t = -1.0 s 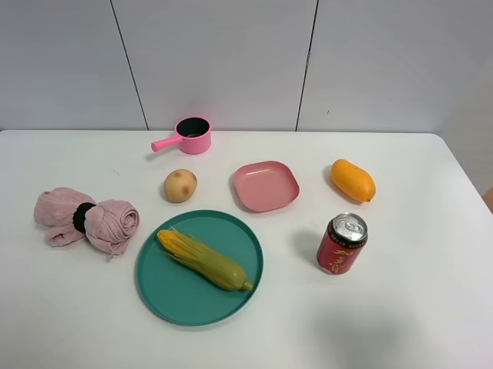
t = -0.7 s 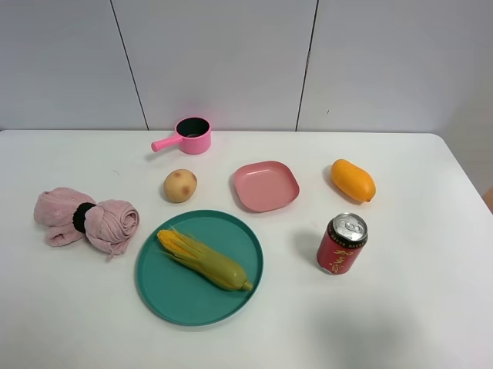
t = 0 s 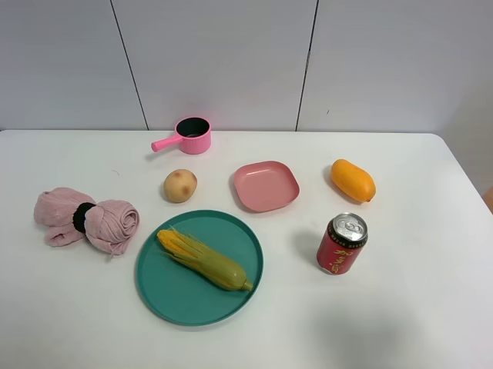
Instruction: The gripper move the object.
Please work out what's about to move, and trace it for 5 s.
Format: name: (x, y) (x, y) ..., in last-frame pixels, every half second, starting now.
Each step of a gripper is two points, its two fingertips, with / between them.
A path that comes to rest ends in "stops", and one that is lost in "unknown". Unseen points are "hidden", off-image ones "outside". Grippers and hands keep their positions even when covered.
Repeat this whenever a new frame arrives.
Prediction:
tan potato with brown spots: (180, 185) (180, 185) (180, 185) (180, 185) (180, 185) (180, 185) (180, 185) (180, 185) (179, 186) (216, 153) (262, 163)
black robot gripper: outside outside (65, 140)/(67, 131) (108, 131)/(111, 124) (150, 166)/(155, 153) (170, 179)/(173, 160) (181, 182)/(184, 163) (190, 188)/(192, 168) (185, 187)/(179, 173) (224, 155)/(213, 142) (269, 175)/(259, 156)

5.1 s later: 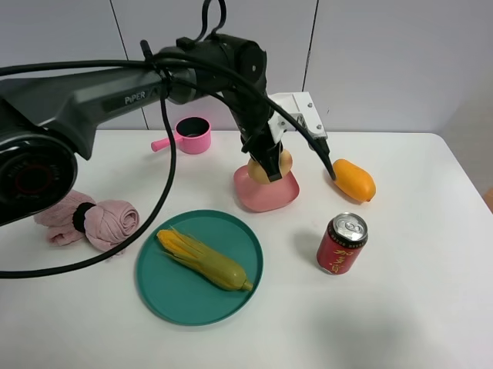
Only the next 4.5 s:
tan potato with brown spots: (270, 166) (278, 182) (280, 179) stops
black robot gripper: (276, 179)/(267, 159) (282, 197)/(274, 175) (282, 192)/(281, 174) (258, 143)/(266, 129) outside outside outside outside outside outside

